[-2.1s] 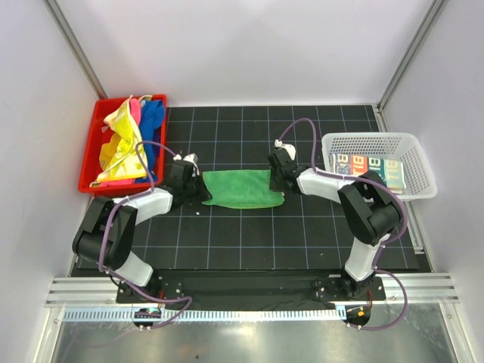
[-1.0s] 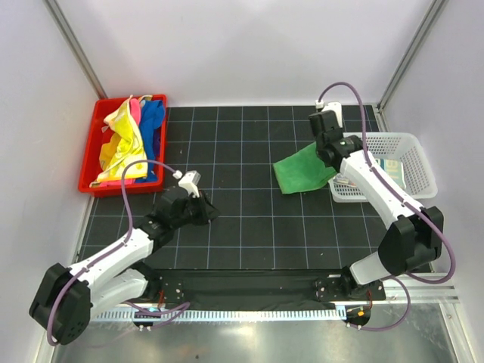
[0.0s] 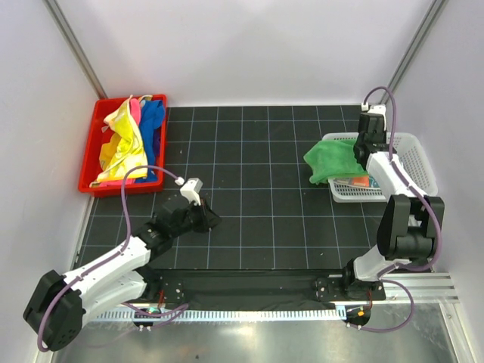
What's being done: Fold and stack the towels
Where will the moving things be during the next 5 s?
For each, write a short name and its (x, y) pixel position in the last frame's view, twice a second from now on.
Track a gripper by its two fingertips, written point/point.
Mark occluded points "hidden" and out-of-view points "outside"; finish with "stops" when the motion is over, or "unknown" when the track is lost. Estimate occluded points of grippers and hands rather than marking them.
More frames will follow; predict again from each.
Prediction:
green towel: (337, 161) (346, 161) (359, 165) (362, 165) (367, 166) stops
robot's left gripper: (220, 218)/(221, 218) (220, 220)/(221, 220) (220, 222)/(221, 223) (220, 223)/(221, 223) (219, 223)/(221, 223) (210, 181)/(217, 180) (140, 135)/(151, 128) (131, 136)/(141, 131) (122, 141)/(132, 136) (131, 144)/(132, 144) (135, 124)/(135, 124)
robot's right gripper: (377, 151)/(380, 151) (377, 157)/(379, 157) (390, 157)/(393, 157) (397, 157)/(400, 158) (393, 150)/(420, 157) (314, 116)/(341, 124) (281, 154)/(306, 156) (279, 159)/(304, 160) stops

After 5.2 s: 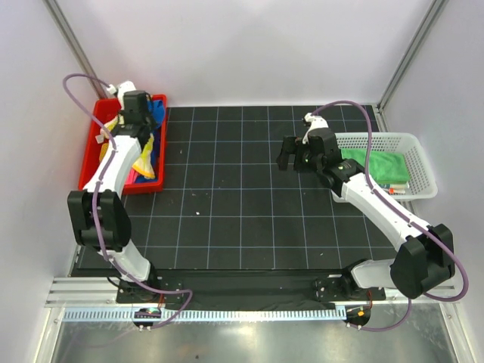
yellow crocodile towel: (129, 142) (191, 164) (231, 201) (245, 213) (247, 215) (246, 213) (249, 204) (253, 198) (258, 198) (262, 198) (263, 198)
robot's left gripper: (148, 123)/(148, 123) (225, 169)/(225, 169) (266, 222)/(267, 222) (230, 194)/(241, 192) (221, 194)/(232, 191) (210, 193)/(220, 189) (209, 182)/(221, 177) (221, 160)/(232, 157) (231, 156)/(242, 154) (236, 154)/(246, 154) (241, 157)/(250, 157)
robot's right gripper: (278, 161)/(302, 161) (283, 158)/(309, 160) (284, 161)/(309, 162) (262, 182)/(280, 180) (251, 183)/(265, 181) (257, 180)/(257, 180) (264, 153)/(264, 153) (281, 146)/(282, 146) (293, 150)/(293, 150) (290, 153)/(291, 153) (290, 154)/(290, 154)

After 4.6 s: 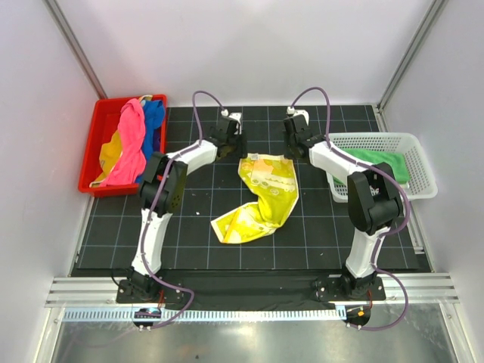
yellow crocodile towel: (263, 198) (263, 198) (263, 198) (262, 197) (257, 187) (241, 180) (242, 186) (242, 189) (247, 183) (245, 171) (244, 170)
robot's left gripper: (238, 155)/(248, 155) (241, 157)/(250, 157) (245, 158)/(249, 158) (237, 167)/(237, 167) (226, 153)/(226, 153) (199, 148)/(199, 148) (191, 155)/(191, 155) (191, 149)/(191, 149) (204, 128)/(204, 128) (211, 111)/(211, 111) (212, 118)/(212, 118)
robot's right gripper: (290, 154)/(291, 154) (290, 154)/(291, 154) (290, 155)/(290, 155) (289, 152)/(289, 152) (286, 135)/(286, 135) (296, 134)/(296, 134) (303, 140)/(304, 140) (303, 142)/(303, 141) (275, 113)/(275, 113) (270, 107)/(271, 107) (271, 116)/(271, 116)

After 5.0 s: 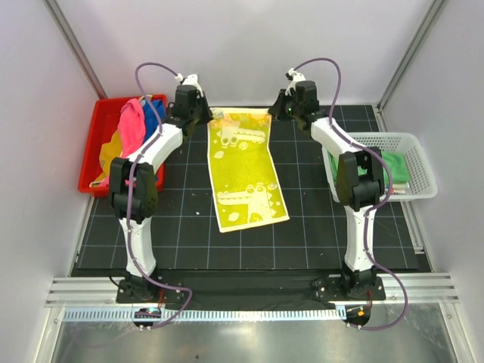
yellow crocodile towel: (244, 169) (246, 180) (248, 190) (250, 195) (250, 195) stops
robot's left gripper: (211, 113)/(211, 113) (213, 141)/(213, 141) (217, 165)/(217, 165) (217, 176)/(217, 176) (220, 185)/(220, 185) (221, 188)/(221, 188) (220, 194)/(220, 194) (221, 199)/(221, 199) (222, 204)/(225, 205) (222, 207)/(227, 208) (224, 210)/(228, 211)
robot's right gripper: (270, 112)/(271, 112) (275, 134)/(275, 134) (279, 157)/(279, 157) (279, 168)/(280, 168) (281, 175)/(282, 175) (282, 179)/(282, 179) (281, 185)/(281, 185) (283, 193)/(283, 193) (280, 197)/(287, 197) (280, 199)/(290, 199) (279, 206)/(288, 206)

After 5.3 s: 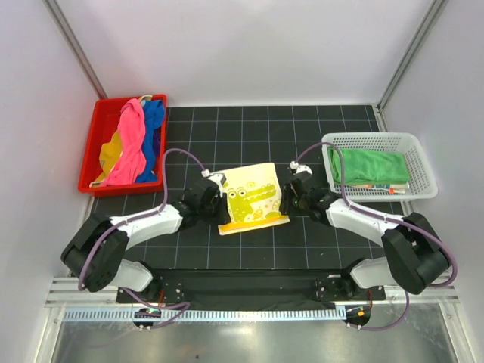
robot's left gripper: (227, 219)/(230, 219) (222, 220)/(225, 220) (215, 220)/(219, 220) (213, 174)/(220, 174) (215, 166)/(221, 166) (212, 171)/(217, 172) (210, 170)/(218, 171) (212, 169)/(218, 169) (215, 168)/(219, 168) (214, 169)/(219, 169) (213, 168)/(213, 168)
robot's right gripper: (280, 209)/(289, 209) (277, 219)/(286, 219) (275, 225)/(285, 224) (274, 177)/(284, 178) (270, 174)/(278, 174) (274, 175)/(283, 174) (274, 171)/(284, 171) (273, 171)/(279, 171) (274, 171)/(276, 171) (271, 166)/(272, 165) (272, 166)/(272, 166)

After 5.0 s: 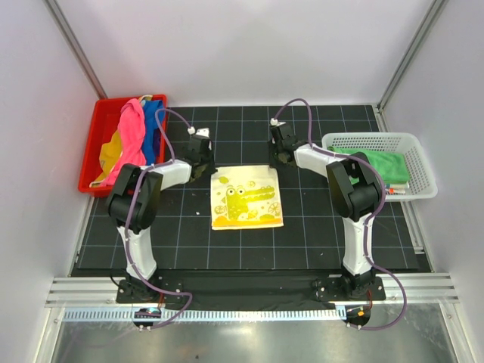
robot's left gripper: (213, 168)/(213, 168) (213, 165)/(213, 165) (212, 159)/(212, 159) (211, 170)/(211, 170) (211, 167)/(211, 167) (209, 181)/(209, 181) (208, 194)/(208, 194) (209, 198)/(209, 198) (204, 199)/(207, 198) (218, 193)/(219, 193) (214, 212)/(214, 212)
robot's right gripper: (272, 166)/(272, 166) (274, 166)/(275, 166) (276, 159)/(277, 159) (278, 173)/(279, 173) (278, 170)/(279, 170) (276, 179)/(277, 179) (276, 195)/(277, 195) (276, 203)/(277, 203) (274, 204)/(281, 203) (271, 204)/(277, 204) (277, 218)/(283, 218)

